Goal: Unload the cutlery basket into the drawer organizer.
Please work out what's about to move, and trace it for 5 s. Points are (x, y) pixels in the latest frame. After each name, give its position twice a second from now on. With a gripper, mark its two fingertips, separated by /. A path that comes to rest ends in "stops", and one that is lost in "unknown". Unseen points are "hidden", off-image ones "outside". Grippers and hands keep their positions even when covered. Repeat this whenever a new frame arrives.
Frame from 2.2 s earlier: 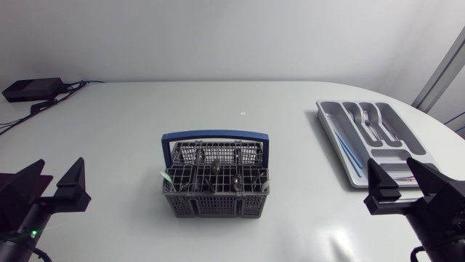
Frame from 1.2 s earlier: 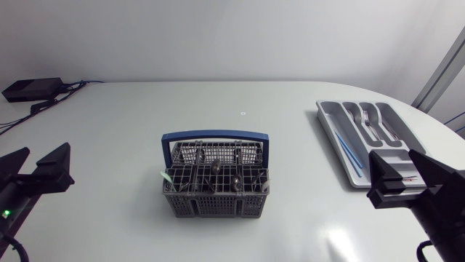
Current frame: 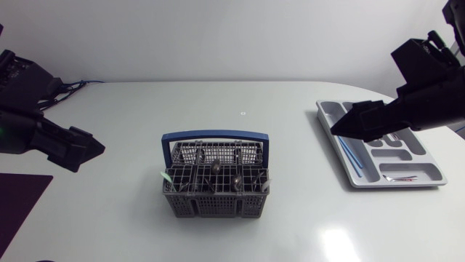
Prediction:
robot's left gripper: (68, 139)/(106, 157) (91, 138)/(124, 162) (102, 137)/(133, 165) (135, 149)/(165, 178) (153, 155)/(182, 186) (153, 151)/(182, 182) (158, 156)/(184, 193) (172, 161)/(197, 198) (174, 167)/(197, 203) (169, 171)/(191, 202) (167, 171)/(189, 201)
robot's right gripper: (328, 135)/(361, 127) (319, 158)/(350, 142) (308, 175)/(338, 153) (289, 177)/(322, 156) (280, 177)/(314, 158) (278, 177)/(312, 158) (273, 180)/(306, 160) (268, 187)/(301, 166) (271, 195)/(302, 173) (269, 197)/(301, 175) (269, 198)/(300, 176)

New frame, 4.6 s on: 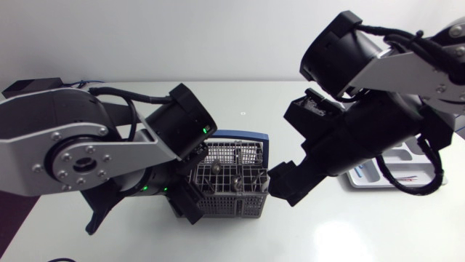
small metal spoon: hidden hidden hidden hidden hidden hidden hidden (183, 153) (202, 152) (220, 152) (235, 152)
robot's left gripper: (169, 169)/(192, 199) (167, 171)/(190, 200) (168, 171)/(191, 200) (172, 170)/(194, 200) (171, 172)/(193, 202) (165, 164)/(189, 195) (161, 146)/(188, 178) (153, 122)/(185, 155) (193, 139)/(194, 140) (220, 150)/(222, 150) (225, 149)/(227, 149)
robot's right gripper: (269, 197)/(300, 174) (269, 198)/(300, 176) (269, 200)/(300, 177) (270, 201)/(301, 179) (269, 201)/(300, 178) (269, 205)/(299, 181) (269, 206)/(299, 182) (264, 196)/(292, 168) (252, 178)/(279, 145) (236, 176)/(254, 148) (234, 167)/(243, 153)

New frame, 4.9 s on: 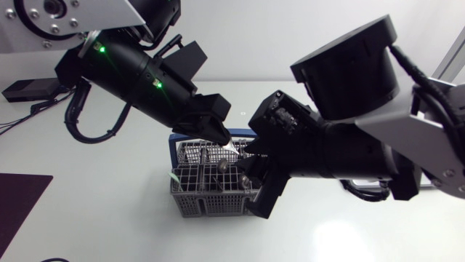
small metal spoon: (235, 151) (234, 155) (232, 159) (253, 149) (308, 126) (352, 125) (381, 141) (403, 156) (411, 166) (408, 173) (406, 177)
robot's left gripper: (225, 148)/(226, 149) (225, 149)/(226, 150) (224, 148)/(225, 149) (199, 97)/(200, 97) (164, 92)/(165, 92) (143, 113)/(145, 113) (130, 130)/(144, 139) (130, 146)/(144, 157) (129, 158)/(143, 171) (132, 171)/(145, 186) (132, 171)/(160, 193)
robot's right gripper: (235, 168)/(246, 152) (233, 165)/(235, 161) (233, 166)/(233, 166) (247, 164)/(247, 163) (306, 135)/(306, 135) (349, 131)/(349, 131) (376, 150)/(376, 150) (395, 166)/(395, 166) (403, 174)/(403, 174) (406, 177)/(406, 172) (404, 181)/(405, 170)

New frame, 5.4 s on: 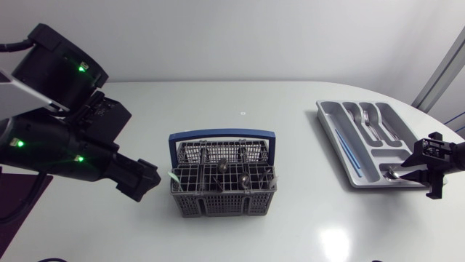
robot's left gripper: (128, 171)/(159, 189) (123, 179)/(155, 195) (129, 179)/(165, 186) (130, 169)/(174, 167) (136, 174)/(186, 164) (140, 178)/(188, 163) (132, 197)/(175, 175) (138, 190)/(174, 166) (149, 190)/(179, 172) (156, 189)/(178, 176) (163, 184)/(178, 175)
robot's right gripper: (399, 180)/(400, 168) (389, 178)/(391, 164) (377, 178)/(379, 163) (363, 180)/(365, 161) (342, 191)/(349, 157) (326, 203)/(336, 165) (312, 207)/(323, 169) (293, 216)/(306, 179) (278, 216)/(291, 180) (274, 217)/(287, 182) (272, 217)/(285, 182)

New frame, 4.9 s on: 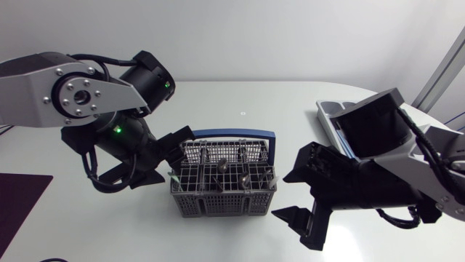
light green plastic spoon: (178, 183) (178, 183) (178, 183) (177, 182) (175, 180) (173, 177) (167, 170) (159, 162) (171, 150) (219, 178) (245, 210)
robot's left gripper: (162, 185)/(178, 176) (166, 184)/(176, 179) (168, 183)/(175, 179) (171, 181)/(175, 179) (172, 178)/(174, 178) (169, 170)/(170, 169) (161, 161)/(162, 161) (150, 153)/(151, 152) (162, 142)/(164, 141) (213, 170)/(214, 170) (243, 221)/(244, 222)
robot's right gripper: (272, 217)/(285, 182) (269, 218)/(282, 184) (267, 220)/(281, 186) (267, 221)/(280, 187) (268, 223)/(281, 189) (267, 224)/(280, 190) (267, 227)/(279, 191) (267, 230)/(280, 194) (270, 232)/(283, 192) (258, 237)/(268, 189) (249, 251)/(253, 200)

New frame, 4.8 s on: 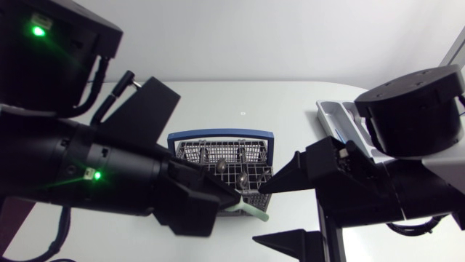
light green plastic spoon: (243, 207) (248, 215) (251, 220) (267, 209) (313, 185) (367, 166) (406, 157) (418, 157) (417, 163) (407, 178) (406, 177)
robot's left gripper: (235, 207)/(237, 208) (246, 226)/(247, 227) (245, 224)/(246, 225) (224, 195)/(264, 212) (189, 178)/(234, 174) (183, 168)/(232, 169) (187, 166)/(236, 168) (188, 158)/(237, 160) (182, 161)/(231, 163) (175, 167)/(226, 171) (161, 165)/(215, 167)
robot's right gripper: (252, 244)/(259, 193) (247, 239)/(249, 206) (245, 228)/(246, 222) (251, 226)/(251, 226) (308, 192)/(308, 192) (362, 170)/(362, 170) (404, 158)/(404, 157) (418, 159)/(419, 159) (410, 167)/(410, 167) (408, 181)/(410, 164) (408, 159)/(415, 129)

